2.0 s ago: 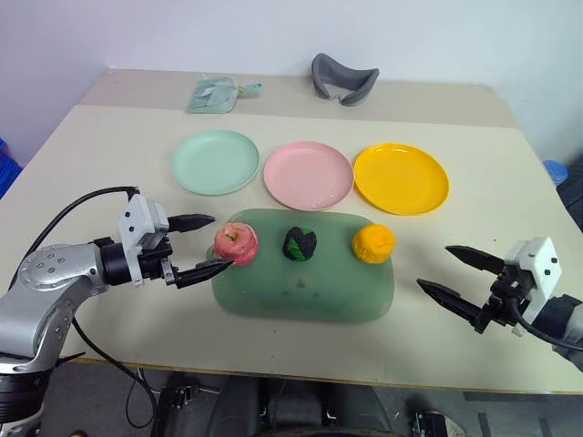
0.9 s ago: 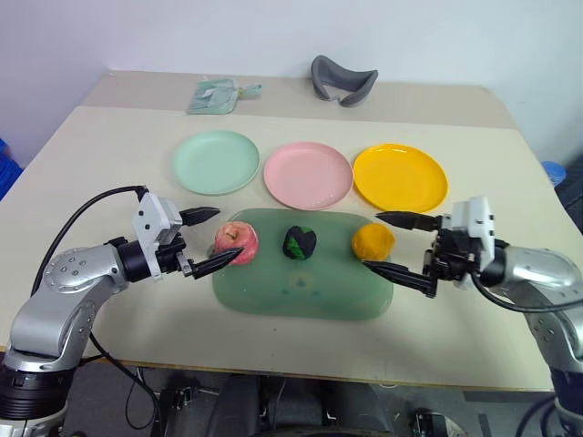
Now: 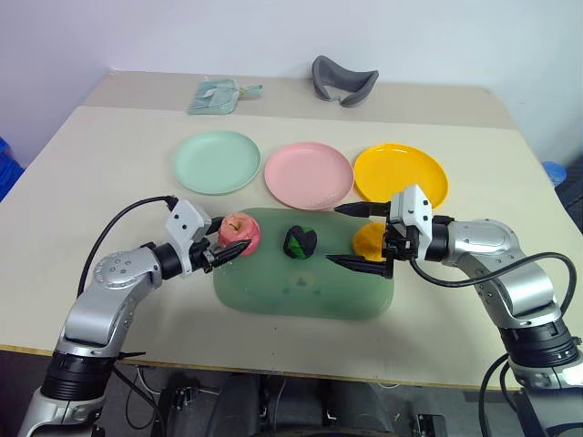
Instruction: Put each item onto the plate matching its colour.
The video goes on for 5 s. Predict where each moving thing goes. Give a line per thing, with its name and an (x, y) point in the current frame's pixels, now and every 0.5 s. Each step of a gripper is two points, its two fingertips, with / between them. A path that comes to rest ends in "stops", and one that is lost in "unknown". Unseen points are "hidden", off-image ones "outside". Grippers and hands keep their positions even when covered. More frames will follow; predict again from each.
pink apple-shaped cake: (239, 234) (261, 196) (288, 152) (280, 160) (289, 161) stops
green and black cake: (300, 243) (301, 243) (303, 242) (297, 242) (306, 242) (306, 238) (309, 229) (310, 221) (315, 219) (315, 219) (295, 188)
left gripper: (228, 218)/(251, 240) (250, 183)/(274, 202) (276, 143)/(302, 157) (278, 137)/(311, 155) (295, 200)/(314, 235) (293, 214)/(308, 247) (289, 213)/(300, 231) (270, 186)/(287, 197) (303, 183)/(323, 211) (316, 193)/(337, 220) (290, 175)/(308, 191)
right gripper: (333, 208)/(325, 256) (342, 193)/(328, 236) (353, 173)/(331, 212) (355, 176)/(331, 215) (388, 213)/(362, 253) (418, 229)/(388, 269) (424, 232)/(394, 272) (411, 223)/(382, 263) (410, 224)/(382, 264) (418, 236)/(388, 273) (418, 230)/(388, 269)

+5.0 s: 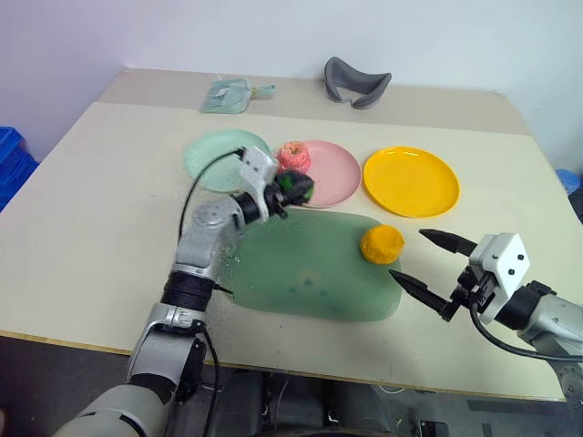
green and black cake: (295, 188) (207, 155) (232, 167) (240, 173) (235, 175) stops
left gripper: (290, 175)/(308, 191) (195, 144)/(219, 148) (191, 142)/(224, 142) (220, 164)/(247, 179) (256, 223)/(261, 269) (259, 236)/(259, 285) (261, 235)/(265, 283) (261, 236)/(266, 283) stops
right gripper: (418, 230)/(388, 269) (407, 215)/(378, 255) (404, 212)/(376, 252) (391, 211)/(365, 249) (370, 217)/(350, 250) (366, 216)/(351, 241) (366, 207)/(347, 237) (367, 213)/(347, 247) (364, 212)/(345, 246) (364, 212)/(346, 246) (365, 206)/(344, 240)

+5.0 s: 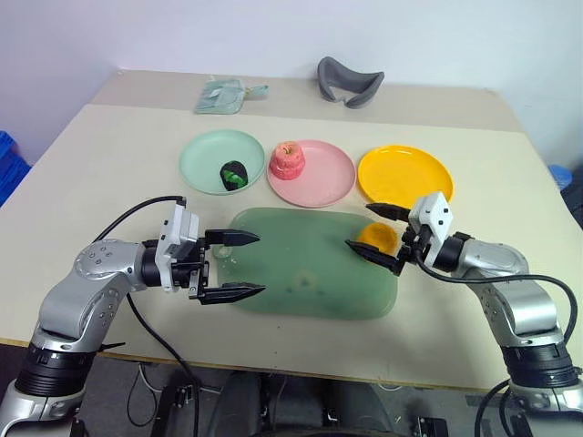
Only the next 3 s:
round yellow cake: (376, 242) (376, 242) (376, 242) (375, 244) (375, 228) (376, 203) (378, 178)
left gripper: (261, 239)/(266, 288) (262, 240)/(267, 289) (262, 241)/(268, 290) (263, 242)/(269, 291) (260, 235)/(270, 281) (255, 224)/(271, 264) (251, 212)/(272, 248)
right gripper: (365, 206)/(344, 240) (368, 207)/(347, 240) (370, 208)/(349, 240) (368, 222)/(351, 248) (377, 220)/(358, 245) (394, 215)/(371, 240) (412, 210)/(384, 235)

